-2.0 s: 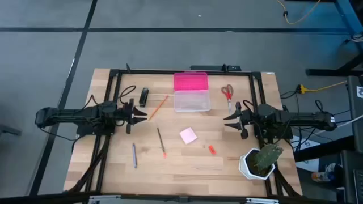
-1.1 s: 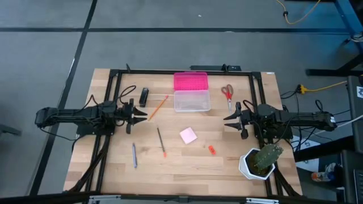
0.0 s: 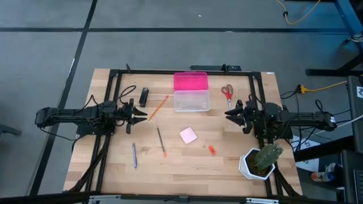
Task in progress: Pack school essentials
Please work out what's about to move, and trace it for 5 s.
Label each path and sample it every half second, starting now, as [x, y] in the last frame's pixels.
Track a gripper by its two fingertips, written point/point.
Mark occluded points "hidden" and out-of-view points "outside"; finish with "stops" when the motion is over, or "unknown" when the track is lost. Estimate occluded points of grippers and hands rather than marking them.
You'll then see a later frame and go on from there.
robot's left gripper: [148, 116]/[147, 119] [148, 111]/[148, 114] [147, 109]/[148, 111] stops
robot's right gripper: [226, 116]/[225, 112] [230, 103]/[229, 101] [244, 81]/[247, 80] [235, 103]/[239, 102] [228, 94]/[232, 94] [226, 95]/[230, 95] [226, 95]/[230, 95] [228, 92]/[232, 92] [227, 96]/[231, 96] [227, 98]/[231, 98] [226, 94]/[230, 94]

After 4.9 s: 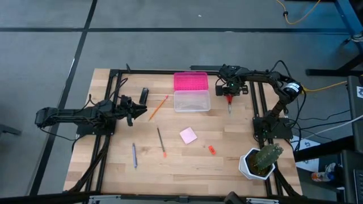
red-handled scissors: [229, 99] [228, 100] [228, 101] [228, 100] [225, 97] [215, 92] [200, 92] [193, 96] [191, 100] stops
robot's right gripper: [227, 96]/[231, 96] [228, 103]/[232, 103] [226, 106]/[230, 106] [227, 105]/[229, 105] [226, 102]/[228, 102] [217, 94]/[218, 94] [197, 90]/[199, 89] [194, 99]/[195, 98] [194, 101]/[195, 100] [193, 102]/[195, 98] [194, 112]/[196, 108]

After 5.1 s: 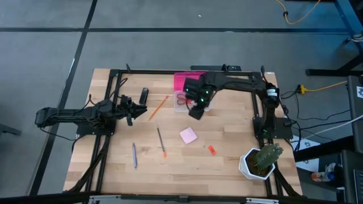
robot's right gripper: [198, 116]/[201, 112] [214, 130]/[217, 125] [216, 143]/[219, 139] [209, 144]/[214, 139] [211, 147]/[218, 144] [208, 148]/[216, 143] [209, 153]/[216, 148] [211, 152]/[217, 147] [210, 149]/[213, 147] [211, 148]/[213, 146] [202, 126]/[204, 125]

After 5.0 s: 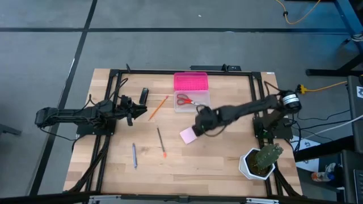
robot's left gripper: [147, 108]/[148, 110] [147, 108]/[148, 110] [147, 108]/[148, 110] [147, 108]/[148, 110] [147, 108]/[148, 110] [147, 108]/[148, 110] [148, 109]/[148, 111] [145, 105]/[146, 108] [153, 113]/[155, 115] [156, 110]/[158, 112] [163, 102]/[165, 104]
robot's right gripper: [202, 126]/[204, 125] [196, 100]/[198, 99] [200, 99]/[202, 98] [196, 99]/[201, 98] [183, 118]/[186, 114] [186, 132]/[187, 127] [186, 130]/[187, 125] [185, 129]/[187, 124] [186, 134]/[188, 130] [191, 119]/[193, 114] [202, 104]/[204, 99]

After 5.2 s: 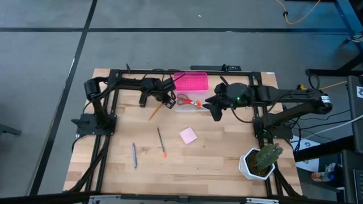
orange pencil: [158, 108] [158, 108] [159, 108] [156, 107] [167, 99] [180, 95] [189, 96] [190, 99] [194, 102] [196, 104] [192, 101]
robot's left gripper: [165, 99]/[167, 101] [164, 97]/[166, 99] [164, 99]/[166, 101] [165, 99]/[165, 100] [172, 94]/[172, 94] [196, 83]/[196, 83] [199, 89]/[199, 89] [201, 92]/[201, 92] [200, 93]/[201, 94] [198, 91]/[199, 93] [172, 104]/[173, 107]

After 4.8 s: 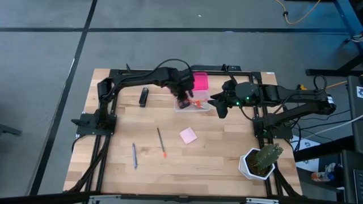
robot's left gripper: [185, 97]/[186, 99] [158, 113]/[158, 116] [133, 132]/[135, 134] [132, 157]/[135, 158] [133, 157]/[137, 158] [136, 154]/[140, 154] [134, 154]/[138, 154] [133, 154]/[137, 154] [133, 154]/[135, 154] [135, 153]/[135, 153] [158, 133]/[158, 133]
robot's right gripper: [208, 102]/[211, 97] [208, 106]/[210, 101] [210, 111]/[212, 106] [211, 112]/[212, 107] stops

